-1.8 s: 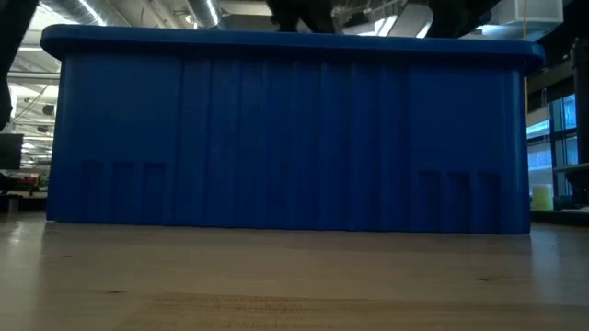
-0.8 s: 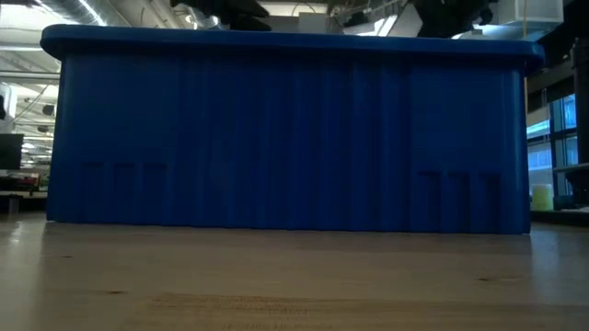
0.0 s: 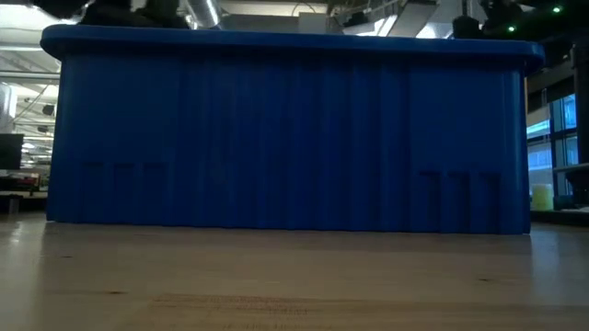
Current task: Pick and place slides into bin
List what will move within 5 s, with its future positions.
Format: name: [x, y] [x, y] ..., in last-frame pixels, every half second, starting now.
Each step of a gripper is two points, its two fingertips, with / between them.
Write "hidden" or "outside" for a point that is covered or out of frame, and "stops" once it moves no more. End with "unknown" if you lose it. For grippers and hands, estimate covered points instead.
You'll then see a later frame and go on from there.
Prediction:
left gripper: [202, 55]/[199, 39] [152, 70]/[149, 46] [127, 92]/[125, 66] [120, 105]/[118, 79] [119, 107]/[117, 81] [118, 109]/[116, 84] [119, 110]/[117, 85] [127, 107]/[125, 83] [127, 123]/[127, 100] stops
right gripper: [431, 55]/[438, 72] [449, 59]/[455, 79] [466, 63]/[469, 85] [480, 68]/[484, 90] [478, 81]/[481, 103] [476, 94]/[478, 116] [473, 106]/[475, 128] stops

